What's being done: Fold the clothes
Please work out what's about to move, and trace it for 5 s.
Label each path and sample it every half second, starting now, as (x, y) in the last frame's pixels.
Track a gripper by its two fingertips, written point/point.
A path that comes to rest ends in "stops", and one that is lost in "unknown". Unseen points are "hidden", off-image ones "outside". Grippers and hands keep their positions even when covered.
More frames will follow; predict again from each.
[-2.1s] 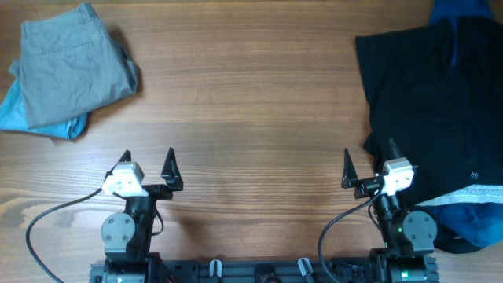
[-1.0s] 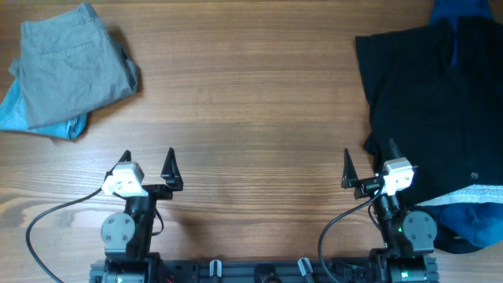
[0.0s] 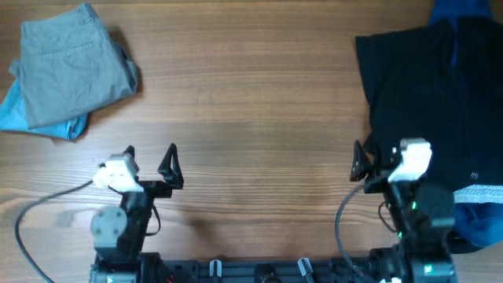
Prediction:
black shorts: (440, 108) (440, 108) (440, 108) (438, 105) (435, 99) (371, 113) (347, 119) (347, 119) (329, 122) (261, 127) (261, 127)
robot's left gripper: (133, 146)/(173, 146) (137, 136)/(176, 128) (139, 137)/(177, 129) (139, 137)/(177, 129) (139, 137)/(177, 129) (141, 138)/(178, 130) (169, 137)/(201, 132) (230, 172)/(254, 154) (250, 183)/(250, 183) (172, 173)/(172, 172) (171, 173)/(172, 172)
robot's right gripper: (356, 143)/(399, 139) (353, 131)/(393, 133) (379, 153)/(408, 164) (390, 151)/(390, 152) (362, 106)/(362, 106) (257, 112)/(259, 112) (282, 120)/(320, 118) (324, 116)/(361, 123) (321, 93)/(358, 100) (271, 72)/(298, 69) (256, 66)/(281, 60)

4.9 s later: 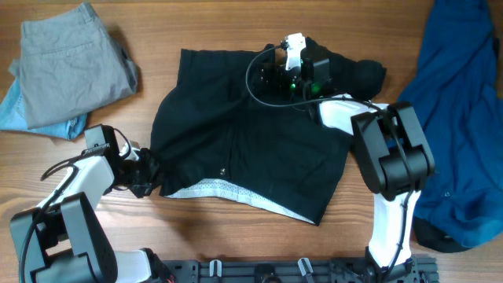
black shorts: (261, 127) (261, 127) (261, 127) (261, 127) (254, 118) (239, 107) (227, 108) (226, 112) (220, 129) (218, 132) (224, 130)
robot's left gripper: (171, 173)/(172, 172) (171, 173)/(172, 172) (169, 174)/(170, 173) (169, 173)/(170, 172) (166, 168)/(166, 168) (108, 88)/(128, 69) (157, 166)/(184, 141) (199, 200)/(216, 187) (152, 211)/(152, 211) (142, 208)/(142, 208) (142, 207)/(142, 206)
robot's right gripper: (256, 66)/(282, 59) (269, 61)/(269, 61) (279, 62)/(286, 62) (245, 58)/(273, 57) (274, 59)/(274, 59) (308, 30)/(343, 32) (314, 101)/(351, 102) (292, 74)/(324, 74) (283, 78)/(309, 76) (254, 87)/(273, 83) (283, 68)/(284, 68)

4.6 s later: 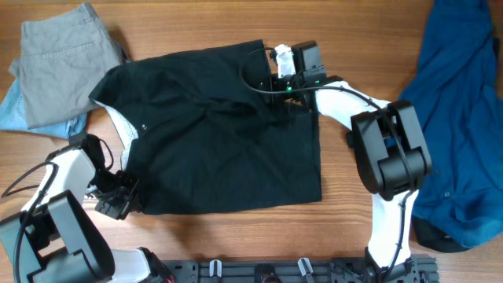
black shorts: (217, 132) (226, 129) (236, 126) (237, 126) (237, 126) (237, 126) (237, 126) (238, 123) (240, 114) (248, 113) (247, 112)
robot's left gripper: (142, 208)/(142, 208) (143, 203)/(143, 203) (150, 182)/(150, 182) (153, 185)/(153, 185) (153, 185)/(153, 185) (153, 185)/(153, 185) (153, 185)/(153, 185) (156, 194)/(156, 194) (139, 167)/(139, 166) (134, 156)/(134, 156) (136, 136)/(136, 136)
robot's right gripper: (254, 88)/(268, 85) (304, 46)/(305, 47) (324, 82)/(356, 93) (334, 131)/(365, 156) (306, 202)/(336, 224) (298, 208)/(328, 227) (300, 220)/(323, 233) (318, 223)/(319, 224) (341, 152)/(342, 152) (379, 106)/(380, 106) (334, 65)/(335, 66)

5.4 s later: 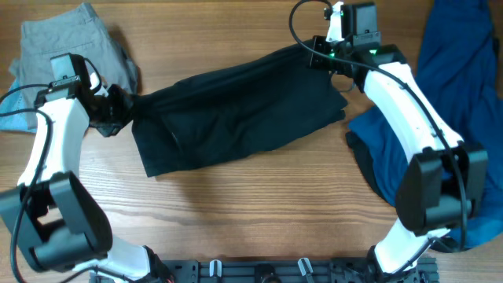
robot's left gripper: (136, 112)/(136, 112) (121, 144)/(143, 119) (141, 150)/(157, 131) (153, 146)/(153, 146) (158, 126)/(158, 126) (152, 106)/(152, 106) (169, 107)/(169, 107) (173, 109)/(173, 109) (169, 109)/(169, 109) (198, 91)/(199, 91) (245, 98)/(245, 98)
robot's right gripper: (310, 50)/(311, 50) (306, 60)/(336, 66) (315, 101)/(340, 106) (312, 84)/(338, 86) (263, 106)/(274, 104) (201, 162)/(209, 158) (232, 148)/(241, 147) (306, 104)/(317, 105) (315, 106)/(324, 107) (286, 130)/(294, 130) (285, 142)/(293, 142)

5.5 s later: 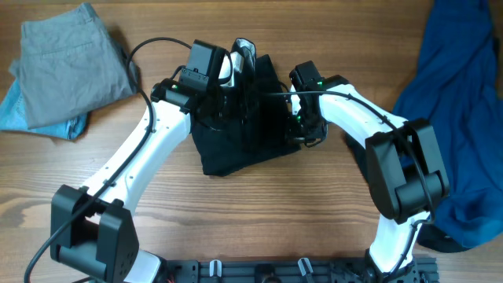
black shorts: (248, 116) (250, 120) (251, 123) (254, 128) (262, 141) (266, 140) (267, 139) (263, 140) (80, 49) (64, 63) (64, 68)
robot's left gripper: (258, 105)/(259, 105) (248, 104)/(260, 101) (198, 66)/(225, 55) (198, 92)/(221, 83) (198, 155)/(208, 151) (199, 104)/(229, 89) (220, 108)/(245, 98) (229, 112)/(229, 112) (43, 19)/(44, 18) outside/(22, 66) (31, 67)/(60, 40)
robot's right gripper: (285, 142)/(293, 142) (285, 150)/(299, 151) (287, 95)/(310, 97) (270, 143)/(290, 144) (297, 128)/(317, 128) (302, 122)/(324, 121) (302, 122)/(324, 121) (303, 125)/(325, 125) (315, 101)/(344, 102) (316, 105)/(345, 105) (304, 99)/(343, 100)

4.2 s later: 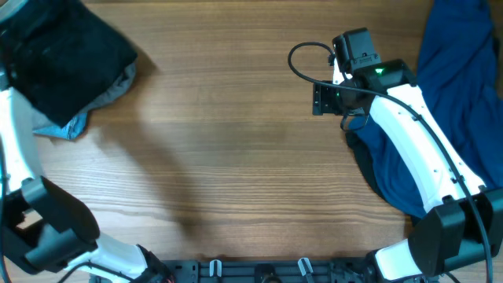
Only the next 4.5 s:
black shorts: (64, 60) (64, 65) (64, 69) stops
robot's left gripper: (3, 49)/(6, 47) (2, 97)/(27, 66) (74, 52)/(107, 30) (164, 134)/(204, 126) (148, 131)/(191, 122) (127, 168)/(172, 166) (128, 186)/(173, 183) stops
robot's right gripper: (316, 104)/(344, 104) (310, 104)/(349, 105) (292, 89)/(328, 91) (323, 128)/(360, 136) (333, 123)/(372, 125) (349, 142)/(392, 141) (344, 140)/(385, 141) (349, 151)/(390, 149) (346, 149)/(389, 140) (340, 152)/(383, 141)

